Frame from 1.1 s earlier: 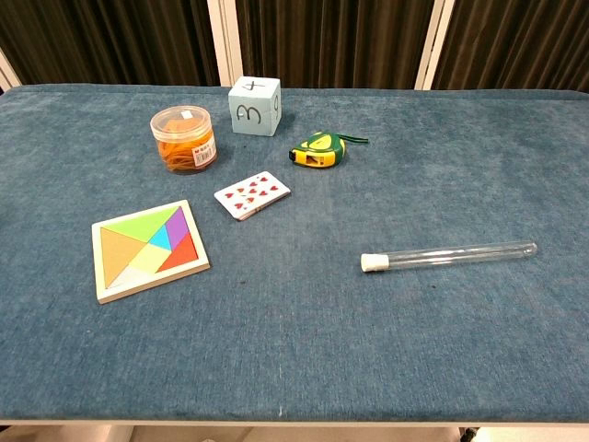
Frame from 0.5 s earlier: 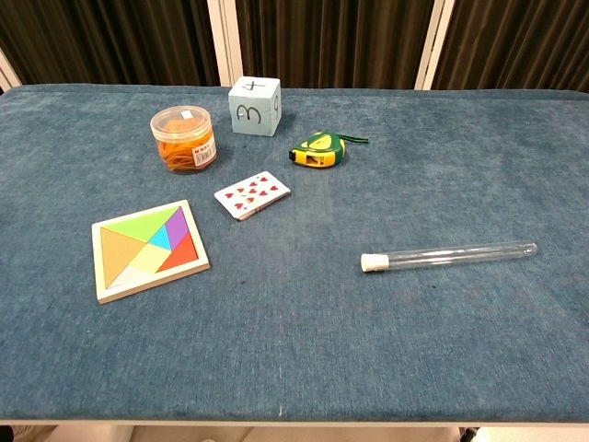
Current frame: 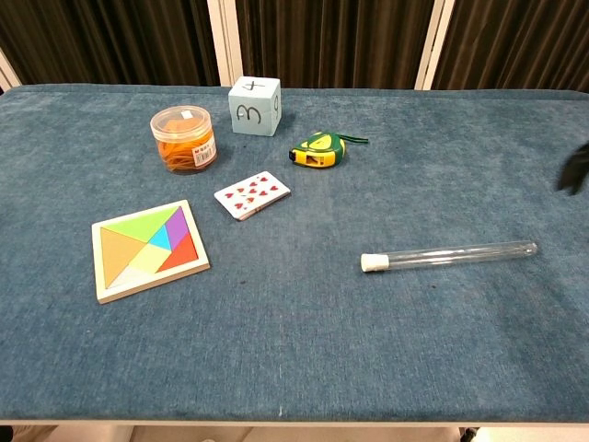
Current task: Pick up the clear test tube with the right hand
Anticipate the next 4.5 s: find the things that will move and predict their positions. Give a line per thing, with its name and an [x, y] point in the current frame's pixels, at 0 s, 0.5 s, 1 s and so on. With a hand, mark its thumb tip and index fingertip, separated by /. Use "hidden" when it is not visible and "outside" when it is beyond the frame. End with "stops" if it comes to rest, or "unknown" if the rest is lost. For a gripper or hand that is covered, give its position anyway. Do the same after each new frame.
clear test tube with white stopper: [449, 256] [449, 256] [449, 256] [449, 256] [449, 256] [448, 255] [443, 254] [437, 253] [438, 231] [432, 128]
right robot hand: [587, 235]/[560, 188] [498, 250]/[475, 218] [480, 253]/[463, 232] [466, 265]/[451, 242] [450, 263]/[441, 246] [437, 264]/[429, 248] [429, 265]/[422, 249] [423, 265]/[416, 250] [424, 241]/[416, 225] [418, 135]/[412, 122]

